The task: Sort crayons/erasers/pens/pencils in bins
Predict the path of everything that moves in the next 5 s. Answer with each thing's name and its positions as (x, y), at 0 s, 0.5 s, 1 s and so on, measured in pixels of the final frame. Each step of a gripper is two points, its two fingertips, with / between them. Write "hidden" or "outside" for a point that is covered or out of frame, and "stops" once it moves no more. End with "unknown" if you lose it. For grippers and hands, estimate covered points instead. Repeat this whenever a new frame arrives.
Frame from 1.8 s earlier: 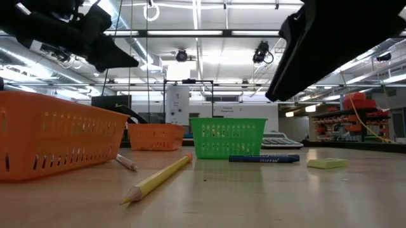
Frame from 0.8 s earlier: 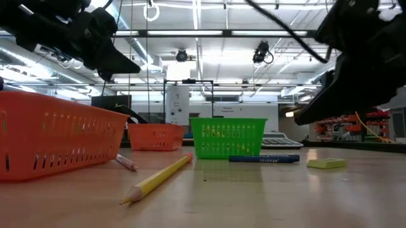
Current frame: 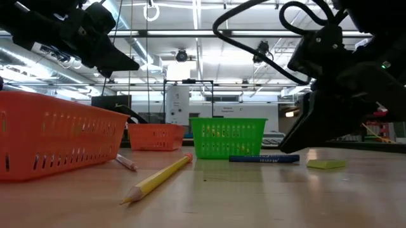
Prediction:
blue Madisi crayon: (264, 159) (264, 159) (264, 151) (270, 166) (274, 172) (278, 178) (280, 182) stops
dark navy crayon: (270, 158) (270, 158) (274, 158) (276, 160) (278, 160) (272, 145) (235, 64) (139, 41) (77, 68) hidden hidden
yellow eraser: (326, 163) (326, 163) (328, 164) (338, 165) stops
robot's left gripper: (138, 67)/(138, 66) (139, 66)/(138, 65) (139, 66)/(138, 65) (139, 66)/(138, 65) (139, 66)/(138, 65) (139, 66)/(138, 65) (138, 64)/(138, 64) (138, 59)/(138, 59) (134, 59)/(133, 59) stops
robot's right gripper: (283, 152)/(280, 150) (294, 163)/(292, 162) (300, 162)/(299, 162) (288, 143)/(287, 143) (276, 170)/(272, 166) (273, 176)/(272, 175) (232, 78)/(232, 79) (136, 28)/(137, 29) (59, 62)/(62, 64) (41, 52)/(44, 54) (61, 61)/(71, 71)

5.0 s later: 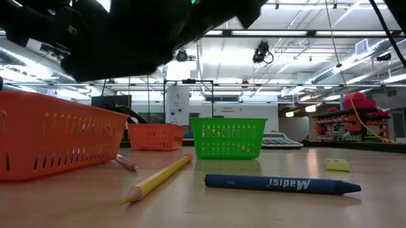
blue Madisi crayon: (282, 184) (282, 184) (282, 184) (282, 183) (278, 176) (216, 87) (96, 60) (53, 64) (48, 77) hidden hidden
robot's right gripper: (61, 61)/(71, 71) (200, 82)/(200, 87) (254, 162)/(255, 158) (284, 201)/(283, 196) (291, 207)/(289, 205) (216, 89)/(216, 89) (94, 52)/(96, 53) (49, 77)/(51, 77) (55, 78)/(60, 78) (59, 81)/(69, 81) (80, 37)/(89, 41)

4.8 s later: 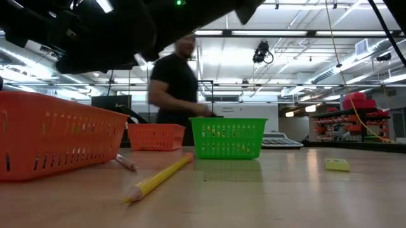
yellow pencil with orange cap eraser: (157, 179) (157, 179) (157, 179) (157, 179) (157, 179) (124, 172) (110, 172) stops
robot's left gripper: (132, 66)/(131, 66) (132, 66)/(131, 65) (132, 66)/(131, 65) (132, 66)/(131, 65) (137, 59)/(136, 58) (137, 54)/(136, 53) stops
robot's right gripper: (60, 66)/(70, 67) (110, 43)/(118, 51) (154, 116)/(165, 119) (174, 125)/(187, 129) (176, 136)/(190, 140) (174, 162)/(188, 162) (188, 176)/(200, 173) (202, 165)/(208, 161) (184, 146)/(182, 138) (193, 171)/(186, 159) (195, 181)/(188, 171)

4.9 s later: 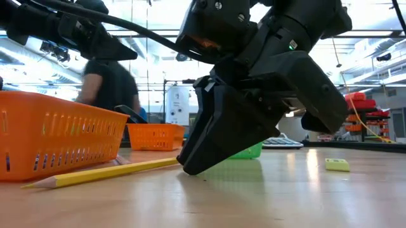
yellow pencil with orange cap eraser: (110, 172) (110, 172) (114, 172) (133, 184) (138, 184) (128, 180) (122, 177) (123, 178) (125, 181) stops
green plastic basket: (228, 138) (228, 138) (232, 138) (241, 139) stops
robot's right gripper: (193, 179)/(186, 169) (146, 139)/(146, 130) (166, 169)/(165, 164) (182, 180)/(177, 174) (171, 171)/(169, 167) (133, 102)/(133, 102) (158, 132)/(147, 123) (151, 183)/(142, 173) (134, 183)/(132, 179) (91, 126)/(91, 126) (107, 151)/(104, 146)

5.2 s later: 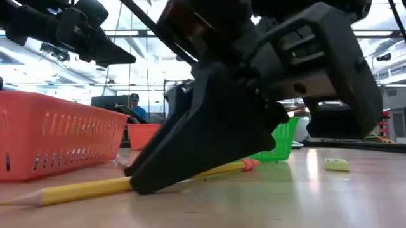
yellow pencil with orange cap eraser: (127, 184) (147, 183) (225, 81) (260, 17) (217, 52) (220, 88) (218, 110) (221, 130) (221, 130) (225, 130) (232, 132)
green plastic basket: (243, 139) (243, 139) (243, 139) (243, 139) (243, 139) (243, 139) (243, 139) (244, 139) (244, 139) (246, 139) (251, 139)
robot's right gripper: (139, 190)/(134, 180) (148, 191)/(146, 189) (196, 146)/(191, 145) outside (196, 38)/(197, 40) (195, 79)/(196, 80) (196, 102)/(198, 104) (194, 74)/(198, 82) (269, 77)/(260, 78) (263, 126)/(254, 123) (251, 100)/(244, 100)

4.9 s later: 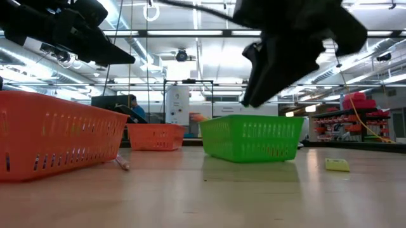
green plastic basket: (251, 139) (251, 139) (252, 139) (262, 139) (265, 139) (265, 139) (265, 139) (245, 139) stops
robot's right gripper: (255, 108)/(247, 107) (277, 124)/(270, 123) (264, 120)/(260, 121) (264, 120)/(262, 120) (243, 107)/(241, 108) (271, 100)/(269, 101) (302, 123)/(301, 122) (285, 135)/(284, 134) (294, 111)/(293, 110) (218, 38)/(219, 42) (161, 99)/(164, 100)

